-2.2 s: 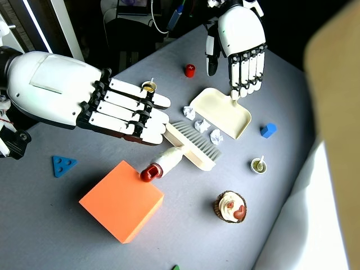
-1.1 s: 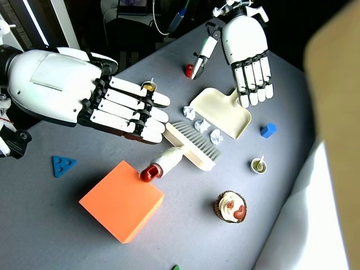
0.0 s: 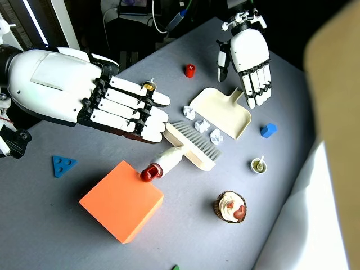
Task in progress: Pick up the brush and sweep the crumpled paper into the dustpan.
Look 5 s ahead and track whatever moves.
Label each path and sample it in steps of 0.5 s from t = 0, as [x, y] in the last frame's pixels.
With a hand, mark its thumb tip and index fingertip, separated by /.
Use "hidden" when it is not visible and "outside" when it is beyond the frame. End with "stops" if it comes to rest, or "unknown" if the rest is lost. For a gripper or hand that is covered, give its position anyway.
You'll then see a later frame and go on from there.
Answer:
cream dustpan: [222, 112] [222, 112] [222, 112] [222, 112] [222, 112] [222, 112] [219, 107] [216, 102] [215, 103] [215, 103] [217, 106]
left robot hand: [118, 68]/[169, 101] [119, 69]/[168, 103] [119, 69]/[169, 102] [119, 69]/[168, 102] [119, 69]/[169, 101] [119, 70]/[169, 100] [119, 69]/[169, 100] [119, 69]/[169, 99] [121, 71]/[171, 97] [126, 91]/[176, 101] [129, 127]/[185, 102]
right robot hand: [221, 81]/[252, 108] [225, 82]/[256, 106] [223, 83]/[253, 107] [220, 85]/[249, 108] [220, 86]/[247, 108] [219, 88]/[245, 107] [224, 86]/[242, 103] [229, 85]/[239, 98] [232, 86]/[240, 100] [234, 87]/[241, 100] [238, 90]/[244, 103]

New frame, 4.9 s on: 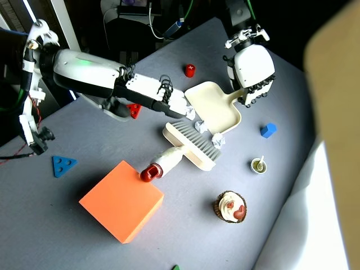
cream brush with red-tipped handle: [184, 150] [184, 150] [184, 150] [184, 150] [184, 150] [184, 150] [186, 151] [184, 150] [180, 147] [172, 146] [167, 141]
cream dustpan: [215, 106] [220, 106] [223, 107] [226, 108] [230, 108] [234, 111] [236, 112] [236, 114] stops
left robot hand: [129, 116]/[183, 96] [130, 144]/[190, 113] [130, 153]/[192, 123] [130, 158]/[192, 138] [143, 163]/[201, 151] [162, 161]/[217, 153] [170, 164]/[221, 164] [169, 173]/[202, 170] [164, 180]/[181, 172] [159, 180]/[172, 171] [157, 176]/[167, 164]
right robot hand: [236, 90]/[242, 103] [241, 91]/[247, 104] [245, 93]/[250, 105] [248, 92]/[254, 104] [251, 91]/[257, 102] [255, 93]/[261, 103] [257, 93]/[263, 104] stops

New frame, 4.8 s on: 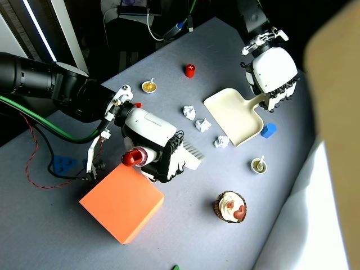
cream brush with red-tipped handle: [166, 145] [169, 135] [172, 127] [177, 119] [181, 115] [186, 117] [196, 116] [199, 114] [208, 108] [208, 106] [186, 119]
cream dustpan: [235, 115] [234, 116] [234, 116] [233, 117] [231, 117] [230, 117] stops
left robot hand: [154, 181]/[166, 169] [160, 169]/[168, 156] [165, 159]/[171, 145] [166, 149]/[174, 137] [170, 142]/[177, 132] [176, 144]/[182, 134] [186, 140]/[192, 130] [191, 138]/[196, 127] [205, 135]/[207, 121] [204, 133]/[208, 120] [177, 145]/[182, 133]
right robot hand: [257, 95]/[264, 107] [256, 95]/[263, 107] [256, 96]/[262, 108] [255, 97]/[261, 108] [254, 97]/[260, 109] [252, 97]/[258, 109] [250, 98]/[256, 109] stops

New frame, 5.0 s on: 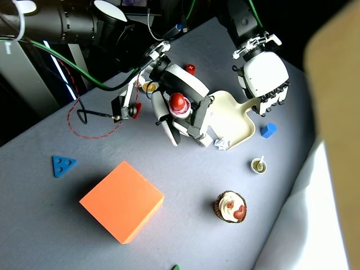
cream brush with red-tipped handle: [186, 119] [201, 110] [207, 111] [216, 105] [215, 110] [211, 119] [210, 123] [215, 113] [223, 102] [224, 101] [207, 119]
crumpled white paper ball: [222, 144] [222, 144] [220, 144] [219, 144] [219, 144] [220, 144] [221, 142] [225, 132] [228, 127] [228, 127] hidden
left robot hand: [177, 145]/[182, 133] [193, 134]/[198, 123] [200, 136]/[204, 124] [212, 132]/[213, 118] [210, 138]/[213, 124] [206, 148]/[209, 134] [203, 154]/[208, 139] [211, 142]/[214, 127] [219, 132]/[221, 115] [223, 133]/[222, 116] [201, 156]/[206, 140]

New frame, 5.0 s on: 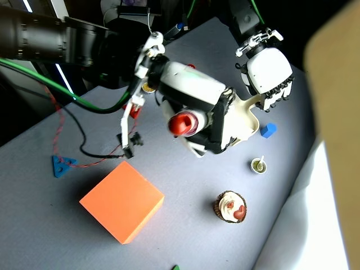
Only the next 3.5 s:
cream brush with red-tipped handle: [207, 119] [195, 118] [190, 120] [184, 123] [178, 129] [173, 136] [171, 142] [171, 145]
left robot hand: [201, 156]/[206, 140] [186, 150]/[195, 139] [180, 152]/[190, 140] [169, 150]/[188, 138] [154, 139]/[194, 131] [138, 128]/[199, 124] [134, 129]/[198, 125] [133, 119]/[199, 109]
right robot hand: [253, 96]/[260, 107] [254, 94]/[261, 105] [247, 99]/[268, 114] [242, 101]/[271, 119] [241, 102]/[269, 120] [240, 102]/[267, 120] [238, 101]/[265, 120] [237, 101]/[263, 119]

